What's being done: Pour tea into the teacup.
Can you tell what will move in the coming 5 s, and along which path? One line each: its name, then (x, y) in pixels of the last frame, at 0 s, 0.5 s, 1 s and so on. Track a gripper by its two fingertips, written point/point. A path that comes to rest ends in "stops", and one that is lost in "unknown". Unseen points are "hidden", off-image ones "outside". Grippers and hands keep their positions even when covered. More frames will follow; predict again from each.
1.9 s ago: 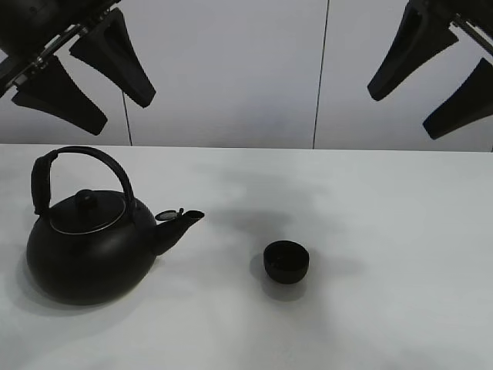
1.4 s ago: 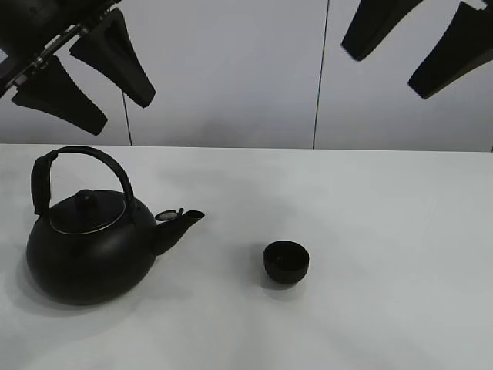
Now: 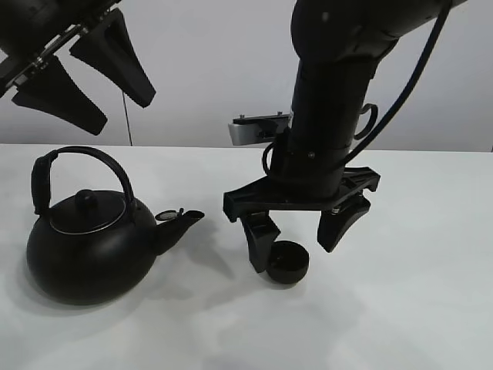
small black teacup: (287, 262) (287, 262) (292, 261) (291, 244) (268, 227) (236, 237) (229, 243) (230, 246) stops
right gripper: (260, 271)/(327, 251) (266, 281)/(333, 264) (272, 276)/(325, 264) (271, 258)/(317, 249) (247, 242)/(294, 232) (216, 254)/(261, 242) (210, 259)/(254, 248) (211, 262)/(255, 250) (229, 251)/(275, 240) (269, 214)/(315, 204) (309, 176)/(355, 169)

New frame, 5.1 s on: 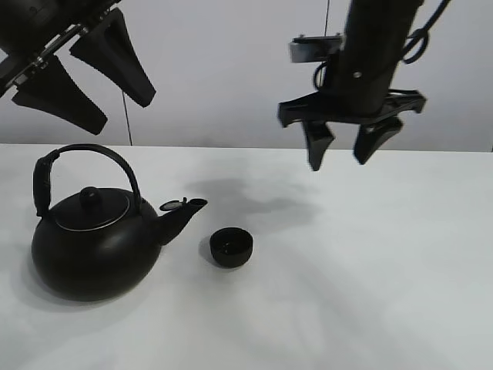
left gripper: (101, 127)/(149, 99) (101, 127)/(149, 99) (101, 127)/(149, 99) (101, 127)/(149, 99) (101, 127)/(149, 99) (101, 127)/(149, 99) (101, 127)/(149, 99) (104, 112)/(152, 87) outside outside outside

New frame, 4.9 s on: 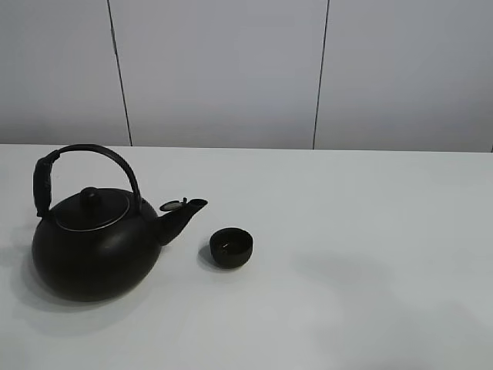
black teapot: (100, 236) (100, 236) (100, 236) (100, 236) (96, 235) (90, 222) (113, 190) (121, 191) (120, 200) (120, 202) (114, 204)
left gripper: outside (51, 106)/(36, 101) (64, 168)/(60, 158) (65, 206)/(74, 186) (63, 204)/(59, 184) (53, 181)/(54, 162) (77, 143)/(82, 121) (99, 146)/(93, 123) (112, 161)/(94, 135) (116, 167)/(96, 138) (111, 172)/(93, 140)

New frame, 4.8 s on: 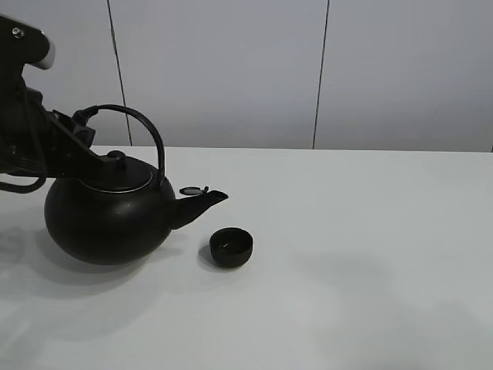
black teapot: (115, 203) (111, 206) (110, 205) (109, 203) (108, 205) (107, 206) (99, 203) (88, 200) (84, 235) stops
left gripper: (112, 170)/(93, 140) (109, 176)/(93, 141) (106, 177)/(95, 140) (104, 177)/(97, 138) (103, 180)/(97, 140) (103, 182)/(97, 141) (85, 170)/(75, 142) (63, 158)/(48, 144) (56, 202)/(48, 180) (54, 207)/(51, 180) (52, 210)/(53, 180)

